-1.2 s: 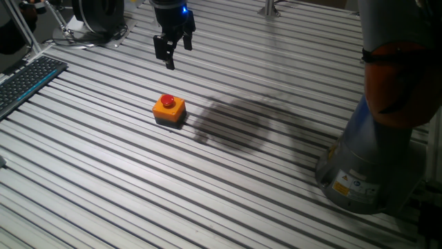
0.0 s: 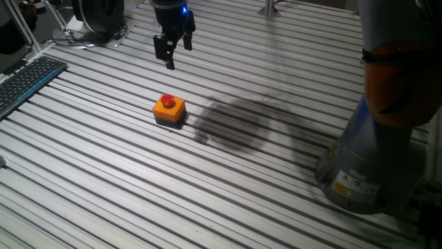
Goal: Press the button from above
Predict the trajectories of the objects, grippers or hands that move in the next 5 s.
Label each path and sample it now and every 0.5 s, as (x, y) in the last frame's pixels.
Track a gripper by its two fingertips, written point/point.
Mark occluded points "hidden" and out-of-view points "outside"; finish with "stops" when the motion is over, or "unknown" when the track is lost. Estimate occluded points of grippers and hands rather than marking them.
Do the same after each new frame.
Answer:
gripper: (171, 67)/(188, 49) (175, 65)/(185, 52) (178, 63)/(182, 57) (177, 61)/(177, 61) (173, 69)/(173, 69) (164, 76)/(164, 76) (165, 79)/(165, 79) (168, 86)/(168, 86) stops

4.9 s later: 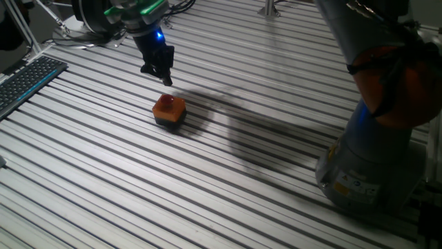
gripper: (168, 84)/(168, 84) (168, 84)/(168, 84) (168, 84)/(168, 84) (168, 84)/(168, 84) (168, 84)/(168, 84) (165, 89)/(165, 89) (164, 96)/(164, 96) (166, 98)/(166, 98) (167, 101)/(167, 101) (171, 90)/(171, 90) (171, 78)/(171, 78)

